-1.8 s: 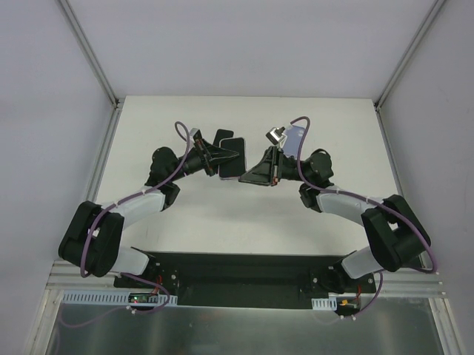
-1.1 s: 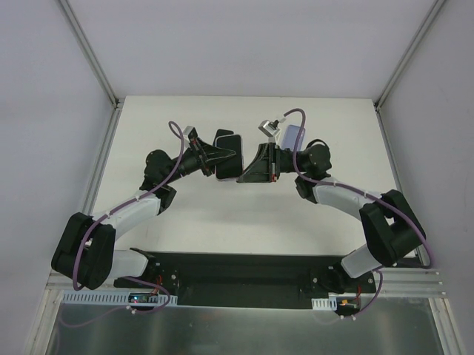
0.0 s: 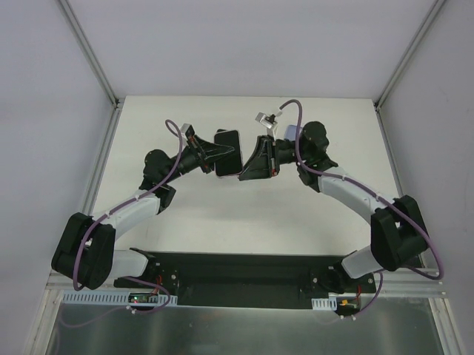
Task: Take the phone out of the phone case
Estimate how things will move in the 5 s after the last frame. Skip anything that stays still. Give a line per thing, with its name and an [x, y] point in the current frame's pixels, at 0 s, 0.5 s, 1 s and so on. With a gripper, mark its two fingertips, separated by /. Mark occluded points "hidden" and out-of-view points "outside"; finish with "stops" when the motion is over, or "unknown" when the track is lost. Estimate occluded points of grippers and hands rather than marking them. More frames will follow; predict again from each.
black-screened phone with pink edges: [227, 153] [228, 154] [226, 151] [224, 148] [221, 145] [220, 144] [217, 139] [219, 137] [220, 136] [225, 141] [237, 164]
clear phone case: [227, 153] [228, 154] [226, 151] [224, 148] [221, 145] [220, 144] [217, 139] [219, 139] [221, 137] [226, 142] [238, 164]
robot's left gripper: [234, 152]/[234, 151] [235, 153]/[234, 152] [234, 151]/[233, 150] [230, 145]/[230, 144] [228, 143]/[227, 141] [227, 142]/[227, 141] [224, 136]/[224, 135] [225, 135]/[224, 134] [228, 134]/[227, 133] [232, 140]/[231, 139] [243, 173]/[245, 160]
robot's right gripper: [239, 176]/[238, 174] [240, 179]/[239, 177] [239, 176]/[238, 175] [238, 168]/[237, 167] [237, 164]/[237, 165] [236, 164]/[236, 165] [234, 156]/[234, 157] [226, 140]/[227, 143] [226, 141]/[228, 143] [232, 148]/[232, 148] [246, 173]/[246, 173]

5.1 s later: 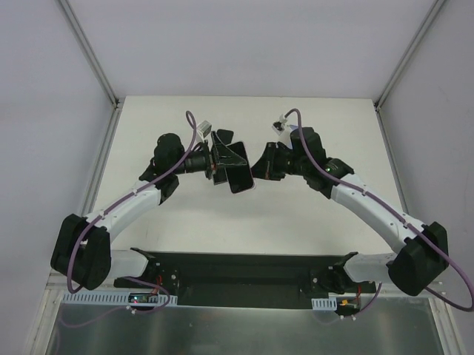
black-screened phone with pink edges: [238, 167] [272, 185] [269, 190] [266, 193] [266, 194] [266, 193] hidden hidden [260, 203] [262, 210] [265, 216]
clear phone case: [239, 167] [275, 185] [272, 190] [269, 192] [269, 193] [269, 193] hidden hidden [262, 203] [264, 210] [267, 216]
robot's left gripper: [241, 176]/[245, 162] [237, 193]/[250, 182] [249, 203]/[266, 199] [256, 204]/[273, 206] [258, 203]/[271, 205] [259, 201]/[268, 203] [258, 204]/[267, 205] [256, 204]/[262, 205] [249, 206]/[260, 207] [241, 197]/[258, 198] [233, 212]/[245, 210]
robot's right gripper: [249, 173]/[250, 173] [280, 189]/[280, 189] [275, 193]/[275, 193] [273, 195]/[273, 195] [273, 196]/[274, 196] [272, 195]/[273, 195] [273, 197]/[274, 197] [273, 198]/[273, 198] [269, 200]/[270, 200] [276, 218]/[277, 218] [278, 217]/[278, 217]

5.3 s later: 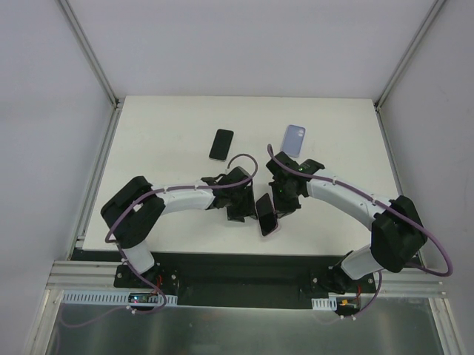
black-screened phone with pink edges: [267, 214] [267, 211] [265, 213] [262, 212] [255, 213] [257, 212] [259, 212] [260, 212] [258, 212] [251, 211] [247, 211]
clear phone case: [268, 214] [270, 212] [267, 213] [264, 212] [257, 213] [258, 212] [261, 212] [262, 212] [260, 211] [254, 211] [249, 211]
robot's left gripper: [247, 220]/[258, 218] [253, 224]/[264, 222] [256, 226]/[264, 223] [258, 227]/[258, 227] [257, 227]/[257, 227] [256, 227]/[257, 227] [253, 226]/[254, 226] [253, 226]/[254, 226] [253, 226]/[253, 226] [250, 227]/[250, 227] [249, 227]/[249, 227]
robot's right gripper: [278, 216]/[278, 216] [278, 213]/[278, 213] [276, 219]/[276, 219] [271, 216]/[271, 216] [260, 216]/[260, 216] [259, 215]/[259, 215] [271, 215]/[271, 215] [269, 215]/[269, 215] [269, 215]/[269, 215] [258, 213]/[258, 213] [247, 215]/[247, 215]

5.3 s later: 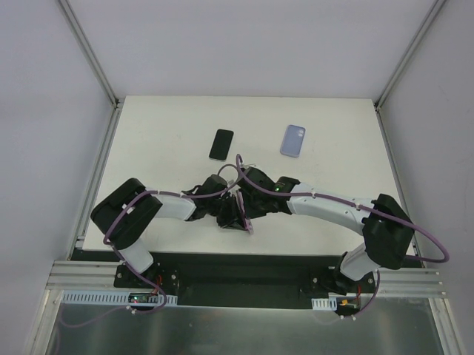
robot's left gripper: [247, 228]/[248, 228] [234, 230]/[241, 226] [237, 224]/[244, 221] [240, 224]/[246, 221] [244, 224]/[249, 221] [244, 223]/[248, 221] [245, 222]/[248, 221] [245, 221]/[248, 220] [241, 224]/[244, 223] stops

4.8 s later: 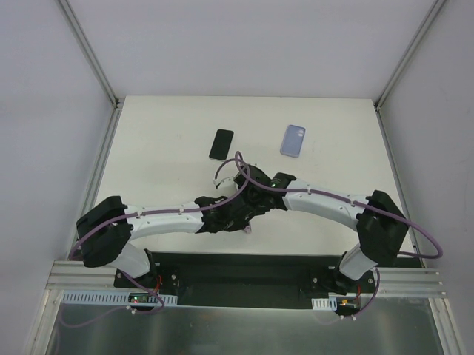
black-screened phone with pink edges: [244, 212] [243, 212] [241, 212] [237, 211] [233, 211] [229, 211] [226, 202] [227, 181] [243, 164] [251, 167] [259, 170]
clear phone case: [246, 212] [244, 212] [244, 211] [240, 210] [242, 208] [250, 205] [275, 198] [314, 187] [319, 180] [323, 185] [326, 189]
robot's left gripper: [241, 222]/[241, 222] [239, 223]/[240, 223] [238, 222]/[238, 222] [234, 220]/[234, 220] [232, 219]/[232, 219] [229, 221]/[229, 220] [225, 219]/[225, 219] [222, 191]/[223, 191] [249, 167]/[249, 167] [256, 170]/[257, 170] [259, 175]/[261, 175]
robot's right gripper: [246, 214]/[249, 214] [246, 215]/[248, 214] [248, 213]/[248, 213] [245, 212]/[245, 211] [241, 210]/[242, 210] [254, 208]/[258, 207] [281, 201]/[282, 201] [320, 186]/[321, 186] [325, 172]/[326, 173] [320, 178]/[338, 191] [330, 179]/[349, 193]

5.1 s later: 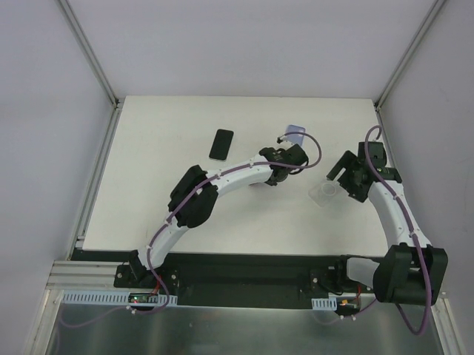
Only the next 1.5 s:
robot's left gripper: [259, 175]/[263, 177] [255, 171]/[276, 181] [203, 172]/[229, 173] [179, 191]/[203, 187]
robot's right gripper: [330, 179]/[350, 194] [333, 183]/[355, 199] stops

